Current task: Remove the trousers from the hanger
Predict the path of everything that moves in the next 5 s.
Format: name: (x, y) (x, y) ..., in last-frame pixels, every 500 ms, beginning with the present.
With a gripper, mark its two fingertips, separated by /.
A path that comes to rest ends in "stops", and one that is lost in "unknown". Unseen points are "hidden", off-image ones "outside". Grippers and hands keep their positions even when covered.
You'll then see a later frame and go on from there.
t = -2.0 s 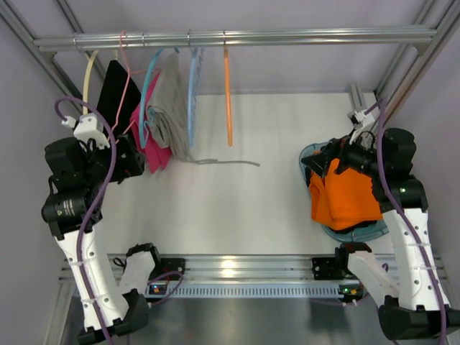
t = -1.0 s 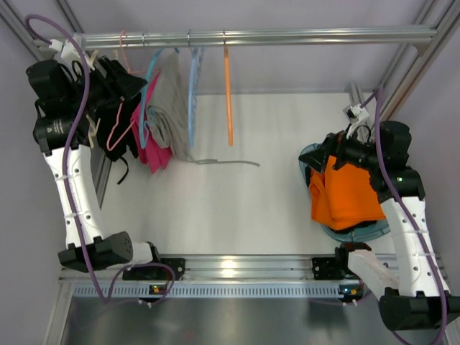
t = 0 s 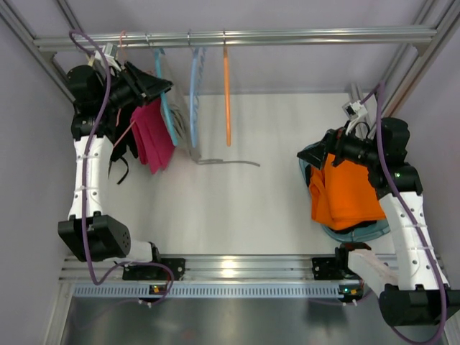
grey trousers: (180, 114) (175, 114) (175, 109) (172, 86) (174, 100) (169, 126) (167, 136) (180, 146) (181, 146) (182, 146) (191, 149)
teal hanger: (164, 94) (167, 93) (167, 93) (165, 77) (167, 100) (160, 121) (161, 137) (168, 144) stops
robot's left gripper: (169, 86)/(172, 83) (176, 84)/(176, 83) (176, 84)/(177, 83) (177, 81)/(177, 81) (180, 95)/(180, 95) (174, 127)/(174, 127) (174, 139)/(174, 139) (181, 149)/(181, 149) stops
robot's right gripper: (298, 153)/(314, 146) (298, 152)/(313, 145) (298, 153)/(313, 146) (297, 152)/(312, 146) (298, 153)/(313, 146) (270, 165)/(284, 146) (209, 183)/(220, 153) (177, 181)/(187, 150) (173, 167)/(183, 146) (172, 145)/(174, 141) (174, 139)/(174, 139)

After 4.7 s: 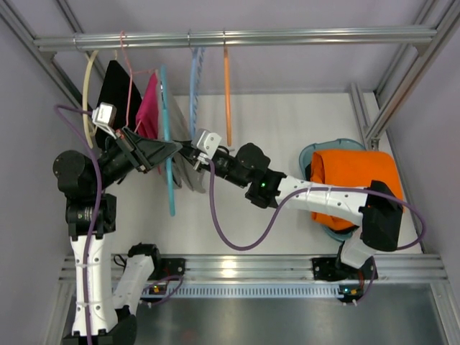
grey trousers: (182, 146) (198, 151) (213, 150) (248, 166) (284, 148) (340, 148) (353, 161) (337, 171) (334, 175) stops
teal hanger: (167, 140) (172, 148) (176, 157) (178, 163) (179, 165) (178, 163) (177, 157) (176, 150) (177, 139) (176, 119) (174, 101)
robot's left gripper: (180, 144)/(181, 144) (183, 152)/(183, 152) (188, 164)/(188, 164) (190, 172)/(191, 172) (191, 174)/(191, 174) (191, 171)/(191, 171) (190, 168)/(190, 168) (189, 166)/(189, 166) (190, 147)/(190, 147) (191, 114)/(191, 114) (183, 94)/(182, 93)
robot's right gripper: (171, 142)/(171, 142) (187, 132)/(187, 132) (222, 110)/(222, 110) (250, 117)/(250, 117) (288, 105)/(288, 105) (377, 81)/(377, 81) (380, 106)/(380, 106) (360, 141)/(360, 141) (349, 151)/(369, 150) (341, 145)/(374, 143) (340, 146)/(373, 144)

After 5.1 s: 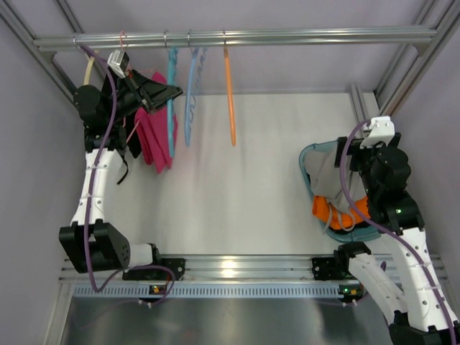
teal hanger: (171, 98) (171, 83) (172, 84) (174, 88) (175, 91) (174, 89) (177, 90) (175, 88) (174, 83) (172, 88) (165, 91)
robot's left gripper: (181, 89)/(180, 89) (181, 80)/(181, 80) (182, 85)/(182, 84) (182, 83)/(182, 83) (181, 85)/(181, 82) (178, 86)/(180, 84) (175, 95)/(185, 91) (175, 98)/(187, 97) (177, 99)/(180, 99) (176, 100)/(186, 100) (153, 112)/(177, 114)

